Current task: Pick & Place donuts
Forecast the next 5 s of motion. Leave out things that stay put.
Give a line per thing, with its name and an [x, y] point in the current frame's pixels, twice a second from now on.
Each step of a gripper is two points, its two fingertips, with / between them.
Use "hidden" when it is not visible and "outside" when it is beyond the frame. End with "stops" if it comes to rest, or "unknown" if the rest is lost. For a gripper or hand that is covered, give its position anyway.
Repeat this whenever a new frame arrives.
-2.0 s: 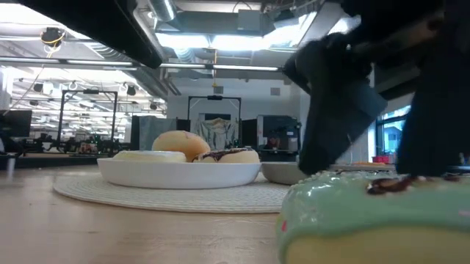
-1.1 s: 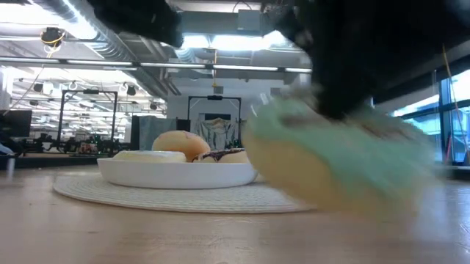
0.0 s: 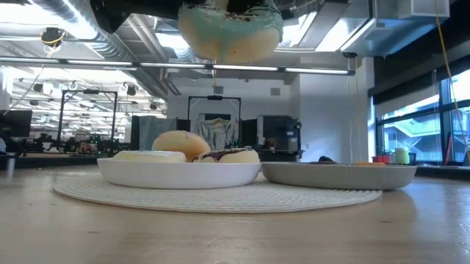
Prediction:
green frosted donut: [230, 31] [229, 36] [225, 64] [192, 119] [195, 131] [195, 135] [195, 136] [194, 138] [191, 140] [188, 142] [189, 144]
robot's left gripper: [200, 19]/[204, 6] [196, 17]/[197, 15] [182, 69]/[182, 69] [173, 102]/[173, 102] [180, 114]/[180, 114] [176, 120]/[176, 120] [177, 119]/[179, 118] [173, 121]/[178, 119] [163, 126]/[171, 123] [159, 127]/[170, 123] [156, 129]/[165, 125]
robot's right gripper: [235, 9]/[235, 9] [243, 14]/[241, 15] [293, 19]/[291, 16] [335, 43]/[338, 34] [349, 58]/[347, 64] [345, 23]/[332, 40] [345, 22]/[332, 40] [348, 19]/[335, 40] [353, 16]/[338, 39] stops

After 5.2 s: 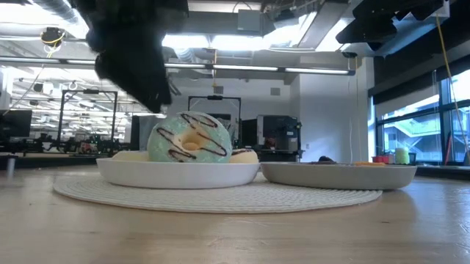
robot's left gripper: [159, 116]/[167, 110] [169, 52]/[175, 52] [184, 45]/[186, 32] [163, 28]/[154, 9] [130, 17]/outside [112, 7]/outside [119, 37]/[108, 20] [123, 52]/[112, 36] [123, 57]/[113, 43] [123, 58]/[113, 43] [124, 59]/[116, 46]
robot's right gripper: [353, 16]/[338, 39] [349, 27]/[333, 42] [347, 38]/[335, 55] [370, 59]/[359, 75] [386, 35]/[371, 53] [398, 25]/[382, 43] [404, 27]/[387, 46] [404, 27]/[387, 46] [399, 37]/[382, 54] [407, 31]/[386, 50] [390, 44]/[377, 58]

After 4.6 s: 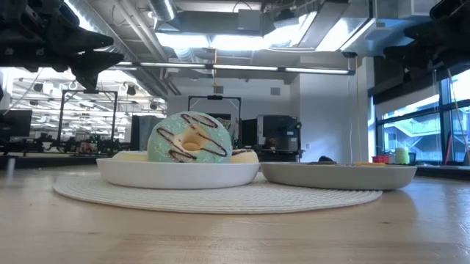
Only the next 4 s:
robot's left gripper: [123, 58]/[113, 44] [125, 59]/[116, 46] [125, 46]/[117, 33] [125, 63]/[117, 52] stops
robot's right gripper: [404, 33]/[384, 51] [390, 45]/[376, 59] [385, 48]/[373, 60] [380, 59]/[371, 67] stops

